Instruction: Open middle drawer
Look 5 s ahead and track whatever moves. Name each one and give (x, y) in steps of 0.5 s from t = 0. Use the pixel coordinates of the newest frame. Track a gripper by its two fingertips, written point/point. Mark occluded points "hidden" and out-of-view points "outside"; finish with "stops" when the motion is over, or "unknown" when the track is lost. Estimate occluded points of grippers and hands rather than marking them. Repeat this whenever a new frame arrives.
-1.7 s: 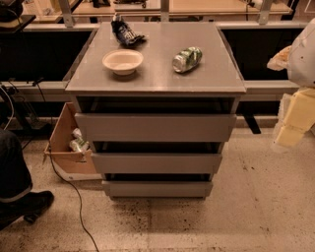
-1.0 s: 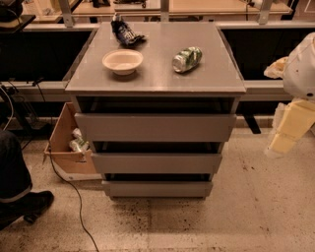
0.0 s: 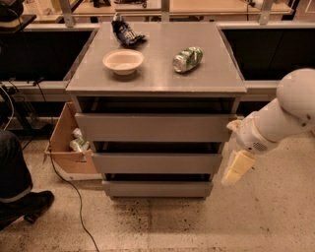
grey drawer: (157, 157) (157, 157) (157, 157) (157, 157) (157, 157) (157, 157) (157, 157) (157, 158) (157, 158) (156, 162) (156, 165)
robot gripper: (228, 127)/(225, 183) (222, 135)/(218, 189) (214, 141)/(208, 192) (205, 147)/(196, 193) (197, 152)/(185, 193) (192, 151)/(179, 189) (188, 149)/(173, 185) (186, 150)/(171, 182) (186, 152)/(170, 179) (180, 158)/(174, 170) (177, 163)/(174, 172)

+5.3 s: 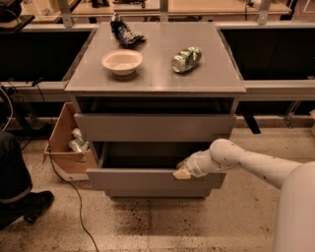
grey drawer: (156, 167) (156, 171) (156, 173) (156, 176) (156, 180) (156, 185) (156, 194) (156, 199) stops
robot gripper: (177, 166)/(174, 175) (177, 169)/(173, 183) (180, 173)/(172, 202) (182, 181)/(174, 219) (181, 188)/(174, 226) (180, 198)/(174, 221) (176, 216)/(177, 221) (180, 215)/(180, 219) (181, 212)/(182, 216) (183, 206)/(185, 209) (188, 195)/(190, 198)

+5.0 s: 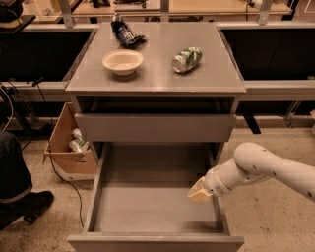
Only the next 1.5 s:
robot gripper: (188, 195)/(190, 198) (193, 185)/(195, 188) (198, 177)/(200, 180) (213, 169)/(215, 172)

